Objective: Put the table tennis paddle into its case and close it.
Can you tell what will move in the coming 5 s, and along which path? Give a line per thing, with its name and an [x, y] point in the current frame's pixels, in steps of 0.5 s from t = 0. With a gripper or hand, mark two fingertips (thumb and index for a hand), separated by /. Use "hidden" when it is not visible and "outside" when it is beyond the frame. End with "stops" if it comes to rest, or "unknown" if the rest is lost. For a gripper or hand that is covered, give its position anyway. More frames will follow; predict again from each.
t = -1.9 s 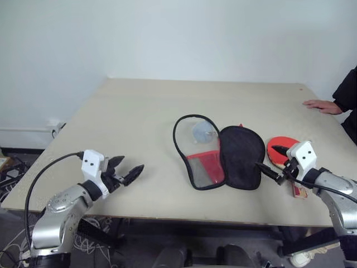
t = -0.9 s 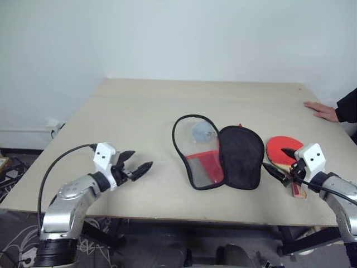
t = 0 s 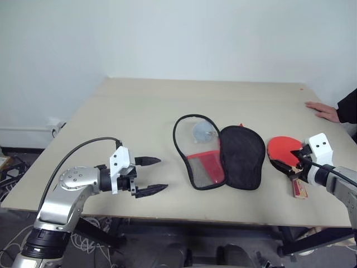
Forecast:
red table tennis paddle: [290, 160] [290, 160] [290, 160] [288, 156] [272, 131] [240, 140] [234, 142] [229, 143] [217, 147] stops
red and black paddle case: [219, 153] [219, 153] [219, 153] [219, 153] [217, 152] [214, 152] [207, 152] [201, 152] [193, 154] [194, 153] [196, 151]
blue-grey plush zipper charm: [204, 132] [204, 132] [204, 132] [204, 132] [201, 131] [200, 131] [193, 131] [187, 131] [183, 131] [184, 130] [187, 130]
right gripper: [290, 151]/[270, 160] [302, 159]/[283, 173] [300, 164]/[282, 178] [301, 167]/[289, 173] [283, 145]/[270, 149] [251, 151]/[240, 156] [245, 152]/[233, 156] [239, 153]/[228, 156] [228, 156]/[216, 160] [234, 142]/[220, 153] [245, 124]/[228, 143]
human hand: [315, 114]/[306, 106] [316, 114]/[306, 106] [313, 114]/[303, 105] [313, 113]/[303, 104] [315, 111]/[304, 103] [311, 110]/[301, 102] [302, 108]/[292, 100] [295, 106]/[284, 99] [294, 106]/[284, 99] [296, 106]/[285, 99] [298, 107]/[288, 99]

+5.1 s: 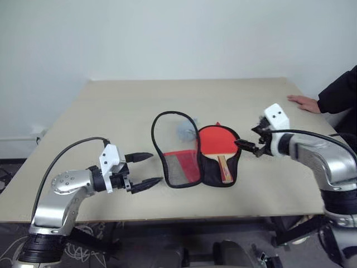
red table tennis paddle: [218, 149] [218, 149] [225, 149] stops
red and black paddle case: [196, 151] [197, 151] [203, 151] [205, 151] [205, 151] [214, 149] [225, 149] [227, 151] [227, 154] stops
blue-grey plush zipper charm: [187, 130] [189, 130] [193, 130] stops
left gripper: [153, 155]/[162, 178] [129, 147]/[142, 164] [137, 160]/[142, 162] [151, 149]/[155, 150] [170, 155]/[172, 158] [188, 156]/[191, 158] [205, 158]/[208, 160] [206, 159]/[210, 161] [201, 159]/[204, 161] [192, 158]/[191, 162] [202, 162]/[194, 170]
right gripper: [251, 129]/[234, 142] [263, 131]/[254, 152] [262, 130]/[252, 152] [261, 133]/[252, 155] [259, 132]/[250, 154] [262, 135]/[255, 157] [269, 135]/[262, 156] [271, 137]/[263, 158] [270, 139]/[263, 161] [268, 141]/[261, 162] [266, 141]/[259, 162]
human hand: [298, 107]/[288, 99] [297, 107]/[287, 100] [306, 111]/[296, 102] stops

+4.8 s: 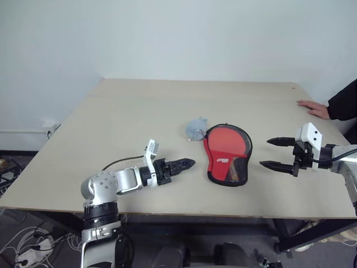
left gripper: [196, 161]/[188, 167] [210, 164]/[202, 175] [213, 166]/[204, 177] [216, 164]/[206, 176] [216, 164]/[206, 176] [218, 164]/[209, 177] [218, 163]/[209, 176] [217, 162]/[208, 175] [215, 158]/[207, 172] [219, 153]/[211, 169] [225, 152]/[215, 168]
right gripper: [267, 141]/[259, 162] [264, 141]/[258, 162] [263, 143]/[256, 165] [262, 143]/[255, 164] [261, 143]/[254, 164] [261, 143]/[253, 165] [260, 145]/[253, 166] [260, 146]/[252, 167] [260, 147]/[253, 168] [259, 149]/[251, 169] [257, 150]/[250, 170]

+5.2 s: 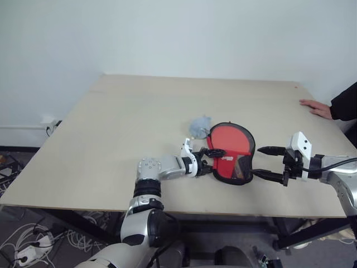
red table tennis paddle: [231, 147] [233, 148] [236, 149] [238, 149] [236, 148] [233, 148] [225, 153] [209, 167] [202, 182] [200, 185] [199, 185]
red and black paddle case: [231, 153] [233, 153] [236, 154] [238, 154] [236, 153] [233, 152] [225, 158] [210, 175] [202, 192] [200, 195] [199, 195]
blue-grey plush zipper charm: [200, 128] [201, 128] [205, 128] [208, 128] [206, 128] [203, 127] [196, 129] [185, 136] [174, 149] stops
left gripper: [226, 152]/[217, 169] [228, 158]/[219, 172] [232, 161]/[222, 173] [233, 164]/[226, 173] [230, 168]/[227, 172] [227, 167]/[224, 171] [217, 176]/[215, 180] [197, 199]/[195, 203] [187, 220]/[185, 224] [182, 222]/[180, 227] [163, 204]/[158, 208]
right gripper: [257, 150]/[249, 170] [257, 149]/[249, 169] [256, 149]/[247, 170] [255, 150]/[246, 171] [254, 150]/[246, 171] [253, 149]/[245, 170] [253, 148]/[244, 169] [252, 146]/[244, 166] [247, 147]/[240, 167] [246, 146]/[239, 166] [245, 142]/[238, 162]
human hand: [310, 111]/[300, 103] [312, 113]/[302, 104] [316, 114]/[306, 106] [319, 116]/[309, 108] [316, 115]/[306, 107] [311, 114]/[301, 106] [302, 110]/[292, 103] [295, 108]/[284, 100] [298, 108]/[288, 101] stops

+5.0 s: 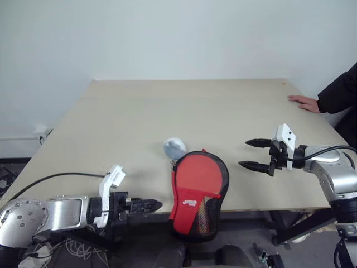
red table tennis paddle: [199, 185] [199, 185] [199, 185] [198, 185] [195, 185] [193, 185] [190, 185] stops
red and black paddle case: [199, 195] [199, 195] [199, 195] [197, 195] [195, 195] [192, 195] [190, 195] stops
blue-grey plush zipper charm: [175, 149] [175, 149] [175, 149] [173, 149] [171, 149] [168, 149] [165, 149] stops
left gripper: [163, 204]/[158, 208] [179, 174]/[193, 189] [184, 170]/[197, 188] [192, 166]/[207, 182] [195, 166]/[211, 182] [192, 166]/[207, 182] [188, 166]/[203, 182] [185, 167]/[199, 181] [184, 167]/[199, 181] [182, 166]/[197, 181] [178, 163]/[192, 177]
right gripper: [245, 142]/[238, 162] [241, 135]/[234, 155] [224, 118]/[215, 136] [196, 120]/[186, 135] [180, 129]/[169, 143] [174, 135]/[163, 148] [172, 138]/[161, 151] [171, 141]/[160, 154] [169, 141]/[162, 149] [168, 141]/[164, 147] [168, 140]/[165, 145]
human hand: [298, 107]/[288, 99] [297, 106]/[287, 99] [298, 107]/[288, 99] [296, 106]/[286, 99] [292, 105]/[282, 99] [288, 104]/[278, 98] [284, 104]/[275, 98] [281, 104]/[271, 98] stops

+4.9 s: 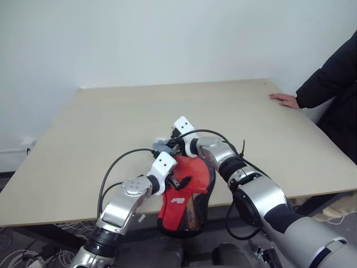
red table tennis paddle: [188, 185] [188, 185] [188, 185] [189, 185] [192, 184] [194, 183] [196, 180] [197, 179] [198, 179] [201, 178] [204, 178]
red and black paddle case: [187, 194] [187, 194] [187, 194] [188, 194] [190, 191] [191, 190] [193, 187] [194, 186] [195, 185] [198, 184] [201, 184]
blue-grey plush zipper charm: [163, 148] [163, 145] [171, 139] [191, 131] [206, 127] [211, 127] [212, 123] [216, 125] [221, 128] [232, 132] [242, 136]
left gripper: [177, 163]/[191, 177] [178, 164]/[193, 179] [179, 166]/[194, 181] [179, 166]/[194, 181] [180, 165]/[196, 180] [182, 163]/[197, 179] [189, 155]/[203, 171] [193, 154]/[206, 170] [196, 154]/[208, 170] stops
right gripper: [168, 141]/[165, 146] [168, 137]/[165, 142] [173, 130]/[170, 136] [187, 123]/[185, 130] [202, 121]/[200, 127] [209, 120]/[207, 126] [210, 117]/[207, 123] [214, 119]/[211, 126] [219, 123]/[216, 130] [233, 127]/[231, 134] [247, 131]/[245, 138]
human hand: [279, 103]/[269, 97] [281, 104]/[271, 98] [281, 104]/[271, 98] [281, 104]/[271, 98] [282, 104]/[272, 98] [282, 104]/[273, 98] [283, 102]/[273, 96] [283, 102]/[273, 96] [284, 102]/[274, 96] [286, 103]/[276, 97] [287, 103]/[278, 97]

